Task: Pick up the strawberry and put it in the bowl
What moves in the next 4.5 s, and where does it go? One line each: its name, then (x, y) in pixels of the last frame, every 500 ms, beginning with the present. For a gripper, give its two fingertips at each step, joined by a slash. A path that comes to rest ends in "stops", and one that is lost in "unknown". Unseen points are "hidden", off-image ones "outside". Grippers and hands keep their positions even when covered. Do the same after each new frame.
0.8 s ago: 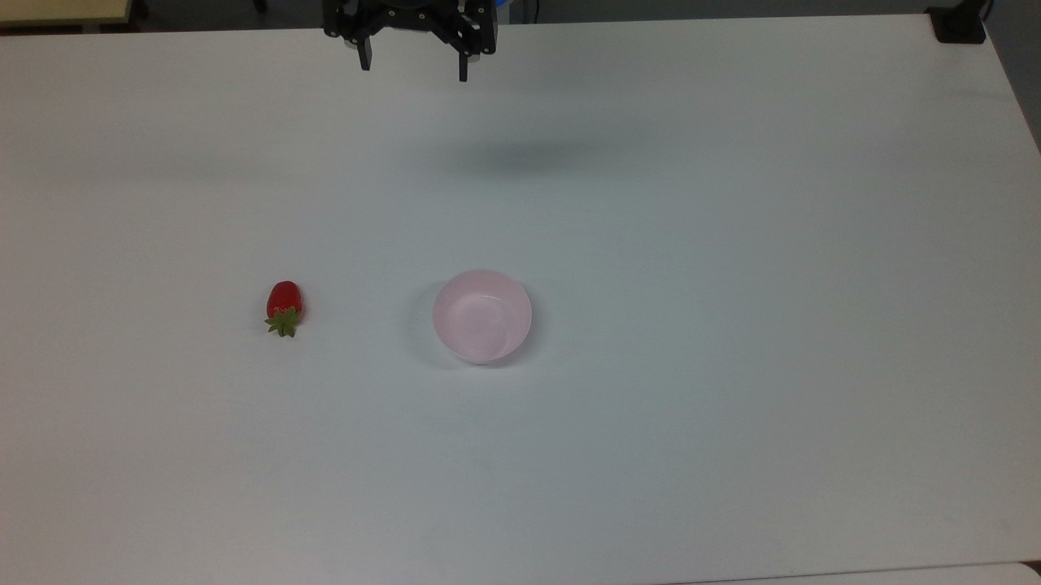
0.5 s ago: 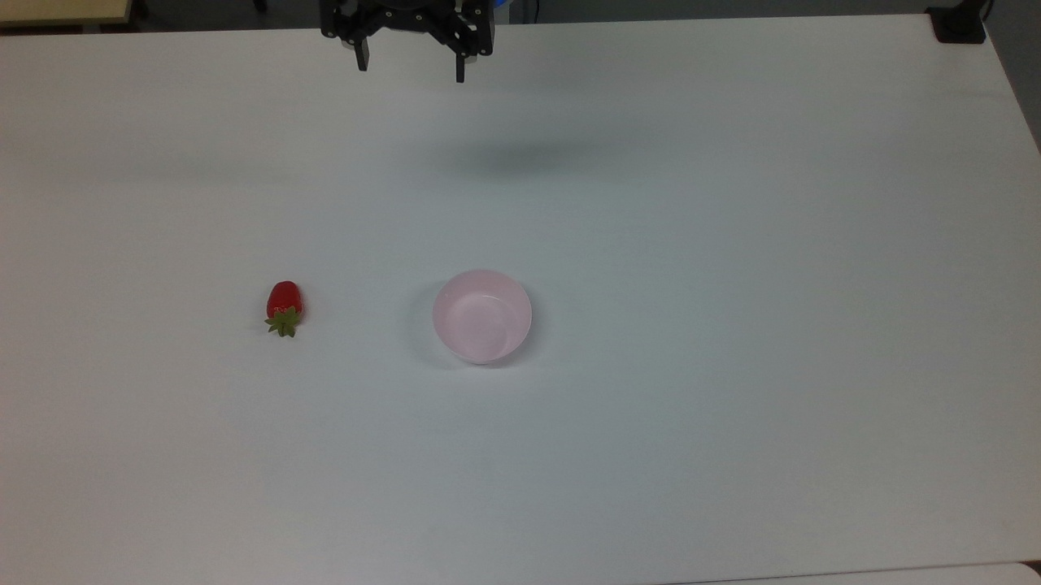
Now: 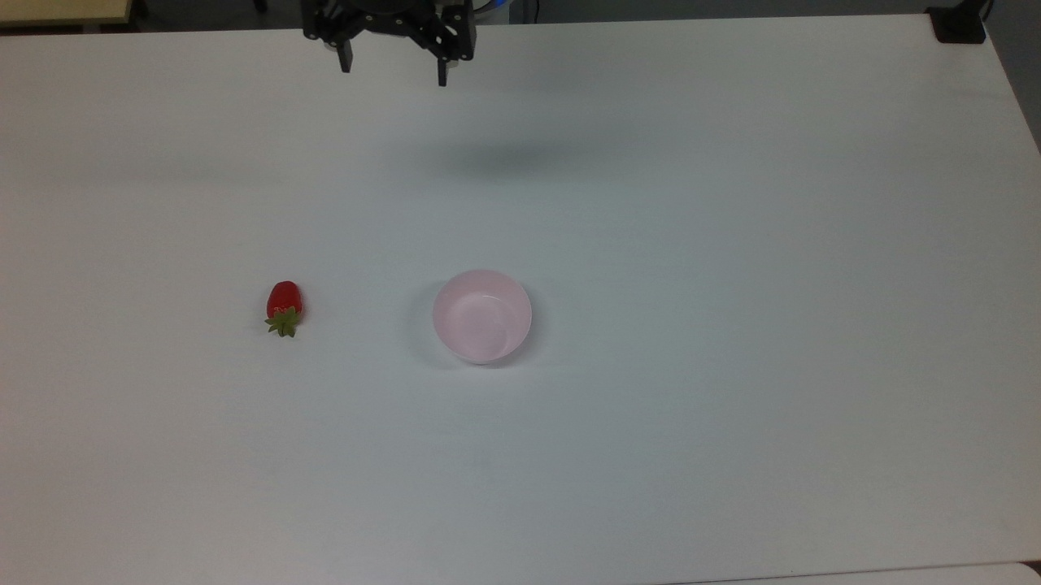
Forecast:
red strawberry: (285, 307) (285, 307) (285, 307) (275, 308) (267, 313) (335, 304) (423, 297) (463, 308) (486, 309) (485, 310)
black two-finger gripper: (346, 71)/(442, 84) (261, 126)/(353, 146) (237, 231)/(317, 244) (238, 294)/(306, 305) (249, 310)/(297, 322) (318, 307)/(359, 316) (404, 303)/(446, 308) (437, 305)/(495, 310) (441, 295)/(523, 298) (381, 144)/(476, 158)

